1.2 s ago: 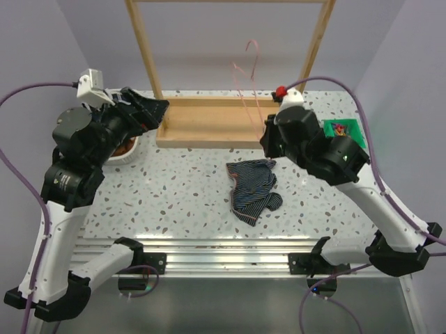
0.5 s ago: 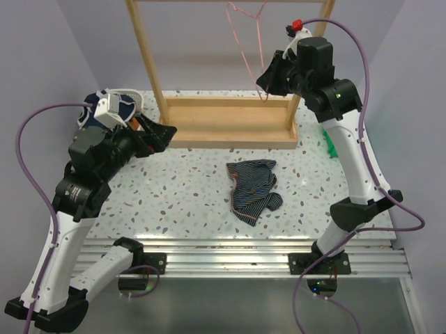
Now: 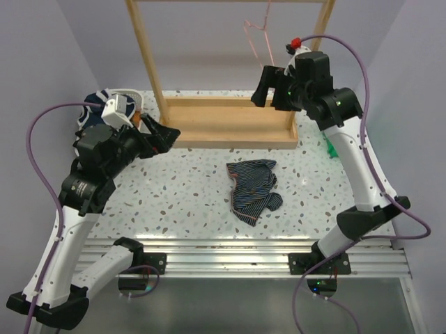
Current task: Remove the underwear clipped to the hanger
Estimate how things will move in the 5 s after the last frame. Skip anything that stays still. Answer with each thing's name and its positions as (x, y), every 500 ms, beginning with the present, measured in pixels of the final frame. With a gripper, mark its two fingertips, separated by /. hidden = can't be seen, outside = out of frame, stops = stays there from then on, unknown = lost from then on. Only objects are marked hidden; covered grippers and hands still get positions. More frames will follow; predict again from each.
pink wire hanger: (263, 50) (252, 49) (261, 48) (258, 52) (258, 50) (260, 53) (258, 50) (266, 55) (263, 52) stops
dark striped underwear: (253, 189) (253, 189) (253, 190) (254, 189) (224, 191) (130, 156) (96, 102) (118, 119) stops
robot's left gripper: (156, 135)/(178, 130) (185, 156)/(207, 156) (242, 173)/(263, 184) (252, 185)/(268, 196) (226, 184)/(227, 184) (123, 144)/(123, 144) (80, 90)/(81, 89) (120, 123)/(120, 122) (112, 124)/(130, 112) (105, 116)/(126, 103) (136, 123)/(151, 112)
robot's right gripper: (253, 98)/(277, 100) (274, 181)/(299, 183) (284, 178)/(310, 185) (291, 171)/(318, 180) (290, 171)/(316, 179) (277, 175)/(302, 180) (272, 184)/(296, 188) (266, 183)/(290, 186) (264, 174)/(288, 176) (273, 178)/(297, 180) (289, 163)/(315, 162)

